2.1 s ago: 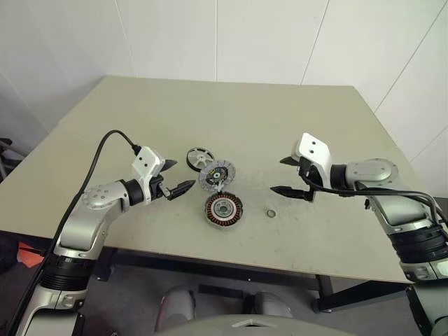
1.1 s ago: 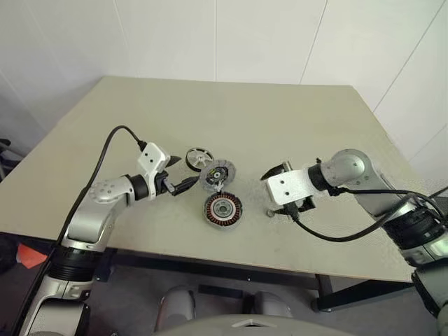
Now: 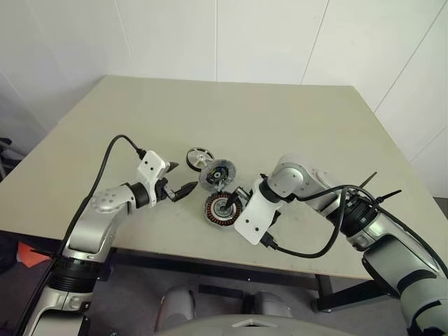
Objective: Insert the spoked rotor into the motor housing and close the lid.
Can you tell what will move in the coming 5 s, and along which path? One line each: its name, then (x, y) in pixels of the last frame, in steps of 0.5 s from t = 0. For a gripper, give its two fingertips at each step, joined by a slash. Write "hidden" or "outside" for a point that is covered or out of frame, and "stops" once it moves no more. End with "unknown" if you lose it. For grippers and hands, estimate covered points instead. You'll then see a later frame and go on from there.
round motor housing with copper coils: (223, 210) (220, 210) (222, 207) (228, 193) (239, 173) (250, 166) (253, 173) (254, 175) (259, 177) stops
gray hinged motor lid: (217, 175) (213, 175) (220, 174) (232, 162) (247, 144) (260, 138) (257, 143) (250, 143) (254, 145) (257, 146) (257, 147)
right gripper: (224, 209)/(246, 228) (219, 208)/(241, 225) (224, 207)/(235, 218) (230, 194)/(240, 204) (240, 173)/(250, 183) (251, 166)/(262, 176) (251, 167)/(265, 183) (254, 167)/(266, 193) (277, 184)/(272, 208) (276, 198)/(270, 224) (275, 205)/(271, 224)

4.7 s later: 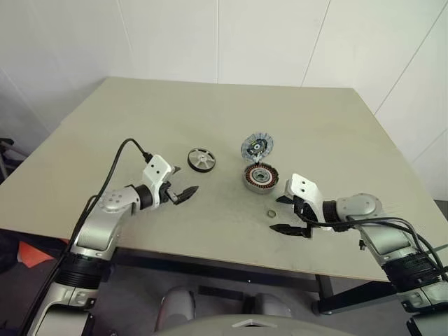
small metal ring: (271, 213) (272, 213) (269, 215) (265, 216) (263, 216) (262, 217) (262, 218) (261, 220) (259, 209) (256, 190) (253, 171)
left gripper: (181, 168)/(199, 186) (179, 168)/(197, 186) (179, 168)/(197, 186) (179, 168)/(197, 186) (178, 169)/(196, 187) (176, 170)/(194, 188) (174, 169)/(192, 188) (172, 168)/(189, 187) stops
right gripper: (276, 200)/(270, 227) (274, 208)/(272, 223) (274, 209)/(271, 224) (272, 207)/(270, 223) (270, 204)/(267, 221) (267, 205)/(264, 222) (261, 210)/(260, 223) (255, 215)/(255, 224) (253, 204)/(252, 212) (251, 186)/(250, 193) (249, 167)/(247, 174)

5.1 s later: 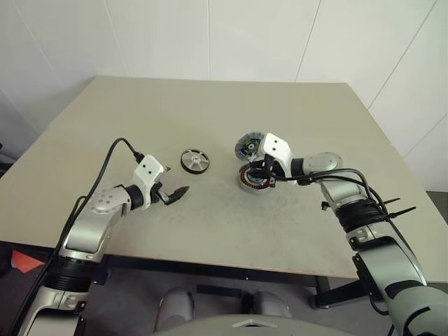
right gripper: (249, 167)/(247, 173) (251, 169)/(249, 176) (250, 167)/(248, 175) (250, 162)/(247, 177) (254, 154)/(247, 177) (255, 157)/(250, 173) (254, 162)/(252, 166) (255, 165)/(253, 168) (252, 164)/(250, 167) (251, 165)/(250, 169) (253, 158)/(252, 161)

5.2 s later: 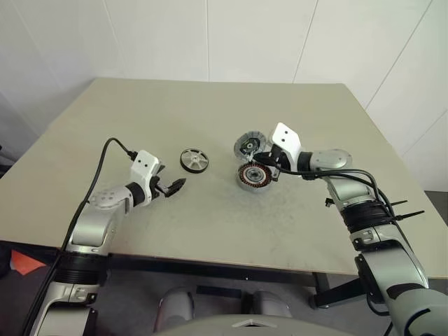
silver spoked rotor: (195, 161) (197, 160) (198, 159) (196, 157) (202, 156) (239, 165) (257, 168) (260, 171) (262, 174) stops
left gripper: (165, 165)/(186, 178) (181, 162)/(195, 168) (197, 158)/(203, 159) (194, 158)/(198, 156) (199, 158)/(202, 155) (234, 167)/(237, 163) (251, 168)/(254, 164) (254, 168)/(257, 163) (246, 167)/(250, 162) (206, 162)/(210, 160) (200, 156)/(204, 155)
right gripper: (254, 155)/(253, 158) (255, 153)/(253, 156) (257, 151)/(256, 154) (270, 146)/(268, 148) (284, 141)/(283, 143) (291, 140)/(290, 143) (295, 140)/(293, 143) (294, 140)/(293, 143) (289, 142)/(287, 146) (266, 156)/(264, 159) (261, 164)/(259, 167)

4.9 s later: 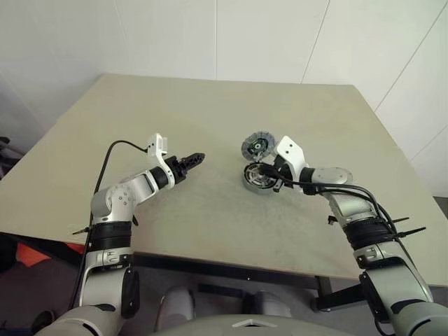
round motor housing with copper coils: (260, 178) (260, 178) (259, 177) (260, 178) (256, 177) (251, 174) (245, 180) (234, 174) (227, 176) (237, 177) (231, 176)
gray hinged motor lid: (258, 146) (257, 145) (256, 145) (258, 144) (258, 148) (264, 142) (274, 155) (267, 167) (253, 165) (265, 169) (253, 166)
silver spoked rotor: (260, 175) (260, 175) (259, 174) (260, 175) (257, 174) (253, 171) (245, 176) (236, 169) (227, 173) (237, 174) (231, 173)
left gripper: (201, 156)/(205, 155) (192, 155)/(198, 155) (175, 158)/(188, 161) (174, 171)/(186, 176) (174, 171)/(186, 176) (178, 174)/(190, 179) (176, 182)/(187, 189) (176, 186)/(187, 193) (177, 186)/(188, 192) (173, 156)/(189, 164) (174, 154)/(188, 163)
right gripper: (260, 166)/(258, 169) (267, 161)/(267, 168) (272, 172)/(279, 195) (265, 173)/(272, 195) (262, 173)/(270, 191) (253, 175)/(255, 189) (234, 171)/(231, 180) (226, 162)/(220, 167) (230, 139)/(205, 150) (276, 83)/(265, 105) (277, 151)/(278, 161)

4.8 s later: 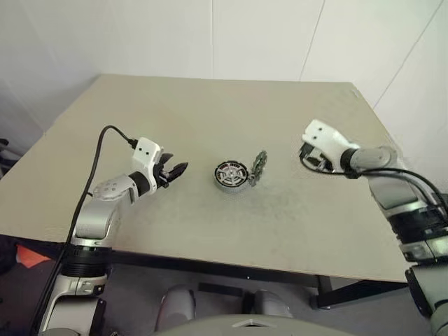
gray hinged motor lid: (258, 168) (244, 164) (232, 172) stops
left gripper: (174, 155)/(188, 163) (174, 154)/(188, 164) (160, 150)/(176, 159) (162, 150)/(177, 159) (163, 149)/(178, 158) (163, 149)/(178, 158) (162, 150)/(178, 159) (164, 151)/(180, 160) (178, 152)/(194, 159) (193, 154)/(207, 157) (207, 150)/(216, 150)
right gripper: (300, 150)/(306, 162) (242, 153)/(237, 160) (225, 165)/(222, 175) (230, 160)/(220, 174) (234, 156)/(218, 173) (235, 157)/(218, 174) (234, 160)/(219, 177) (234, 160)/(220, 177) (233, 160)/(219, 177) stops

